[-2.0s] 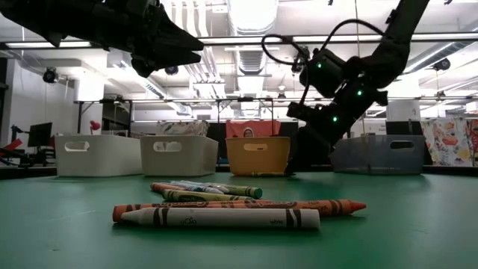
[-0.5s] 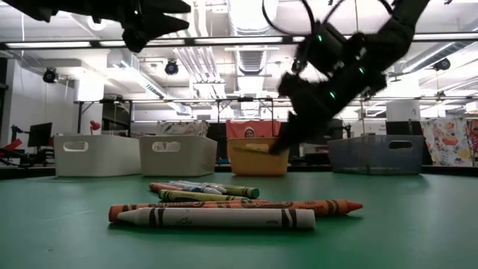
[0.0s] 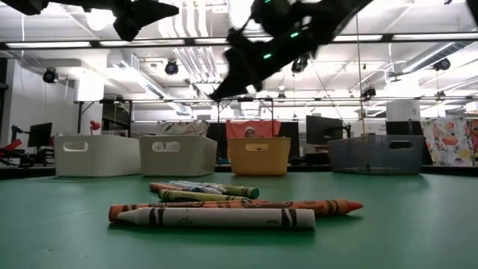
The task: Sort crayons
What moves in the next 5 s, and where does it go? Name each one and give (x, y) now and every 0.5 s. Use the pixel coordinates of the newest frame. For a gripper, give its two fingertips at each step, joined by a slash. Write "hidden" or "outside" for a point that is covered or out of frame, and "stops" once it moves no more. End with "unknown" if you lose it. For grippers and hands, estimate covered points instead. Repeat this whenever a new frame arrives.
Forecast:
green crayon: (204, 100) (180, 134) hidden hidden hidden hidden hidden hidden hidden hidden hidden
orange crayon: (169, 188) (169, 188) (169, 188) (169, 188) (169, 188) (169, 188) (169, 188) (169, 188) (169, 188) (166, 189) (153, 191)
robot's left gripper: (177, 10)/outside (168, 5)/outside (165, 35)/(164, 22) (162, 62)/(155, 47) (164, 79)/(150, 65) (162, 138)/(141, 141) (160, 157)/(141, 165) (166, 170)/(149, 178) (166, 174)/(149, 182) (164, 182)/(146, 189) (150, 190)/(136, 195)
robot's right gripper: (212, 99)/(212, 99) (187, 129)/(190, 129) (200, 105)/(205, 105) (247, 64)/(247, 68) (309, 43)/(306, 52) (322, 54)/(318, 62) (321, 59)/(317, 66) (321, 66)/(317, 73) stops

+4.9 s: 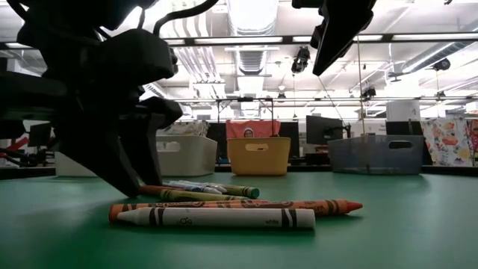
orange crayon: (155, 191) (144, 191) (136, 164) (133, 97) hidden hidden hidden hidden hidden hidden hidden
robot's left gripper: (153, 188)/(136, 194) (136, 198)/(132, 200) (125, 183)/(124, 183) (133, 99)/(133, 99) (117, 100)/(117, 100) (105, 135)/(105, 135) (99, 142)/(102, 144) (124, 119)/(127, 119) (156, 46)/(155, 41) (154, 73)/(152, 70) (148, 83)/(140, 78)
robot's right gripper: (321, 67)/(318, 74) (319, 66)/(316, 73) (319, 66)/(316, 72) (318, 65)/(315, 71) (311, 61)/(307, 67) (311, 61)/(307, 67) (310, 60)/(306, 67) (309, 60)/(309, 68) (338, 78)/(340, 92) (347, 109)/(334, 120) (281, 106)/(286, 118)

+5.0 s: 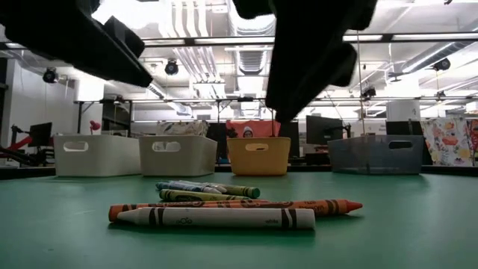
green crayon: (206, 197) (206, 197) (206, 197) (206, 197) (206, 197) (207, 197) (211, 196) (213, 161) (207, 51) hidden hidden
robot's left gripper: (148, 83)/(140, 78) (176, 121)/(165, 121) (202, 156)/(183, 168) (205, 184)/(189, 200) (199, 193)/(191, 201) (192, 201)/(187, 206) (190, 198)/(190, 198) (198, 168)/(197, 168) (194, 22)/(194, 22) outside outside
robot's right gripper: (281, 106)/(286, 118) (440, 68)/(415, 95) (440, 56)/(415, 82) (435, 55)/(411, 81) (434, 55)/(411, 81) (419, 56)/(399, 81) (418, 56)/(399, 81) (317, 48)/(315, 61) (319, 133)/(316, 130) outside outside

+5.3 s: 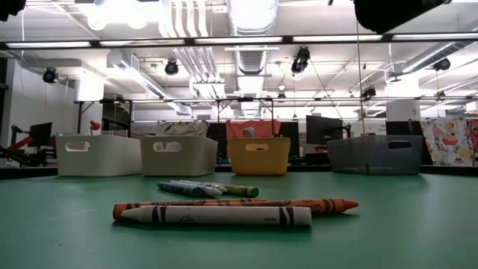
green crayon: hidden hidden (176, 16) (190, 93) hidden hidden hidden hidden hidden hidden hidden
robot's left gripper: outside outside outside outside outside (141, 8)/(147, 3) (150, 22)/(143, 10) (161, 53)/(151, 45) (173, 129)/(152, 133) (178, 166)/(157, 175) (167, 180)/(146, 190)
robot's right gripper: outside outside outside (186, 84)/(186, 84) (186, 118)/(191, 120) (180, 76)/(187, 81) (202, 12)/(204, 21) (285, 21)/(281, 33) (353, 21)/(342, 34) (365, 38)/(355, 49) (357, 46)/(349, 55)

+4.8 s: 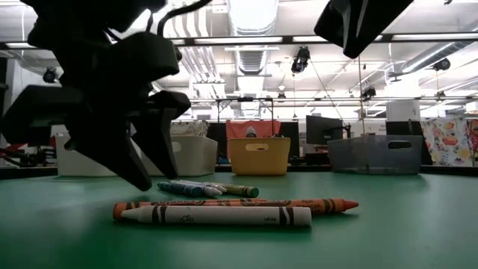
blue crayon: (180, 188) (176, 190) (169, 190) (165, 177) (166, 126) hidden hidden hidden (234, 82) hidden hidden
green crayon: (229, 189) (229, 189) (233, 189) (239, 188) (250, 187) stops
robot's left gripper: (172, 175)/(150, 184) (164, 183)/(142, 192) (149, 191)/(138, 195) (136, 195)/(135, 195) (150, 103)/(150, 103) outside outside outside (172, 36)/(175, 34) (172, 45)/(174, 43) (172, 60)/(172, 57)
robot's right gripper: (364, 44)/(354, 54) (352, 48)/(344, 57) (351, 47)/(344, 56) (336, 39)/(329, 48) (265, 14)/(258, 22) outside outside outside (245, 98)/(245, 98) (253, 125)/(258, 125) (223, 95)/(229, 101)

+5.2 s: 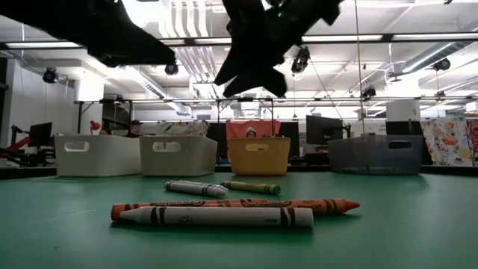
green crayon: (251, 188) (251, 188) (249, 188) (247, 189) (261, 190) (268, 190) (296, 188) (243, 142) (190, 97) (182, 96) (184, 107)
robot's left gripper: (172, 60)/(172, 56) (171, 15)/(171, 8) (153, 19)/(150, 11) (152, 20)/(149, 13) (153, 20)/(151, 12) (152, 24)/(149, 16) (151, 25)/(149, 18) (153, 22)/(153, 15) outside outside outside
robot's right gripper: (218, 86)/(225, 95) (251, 117)/(262, 128) (262, 172)/(274, 175) (260, 177)/(269, 176) (260, 167)/(269, 167) (269, 184)/(279, 182) (263, 193)/(271, 191) (260, 166)/(261, 166) (178, 67)/(178, 67) (183, 88)/(184, 88) (182, 90)/(183, 91)

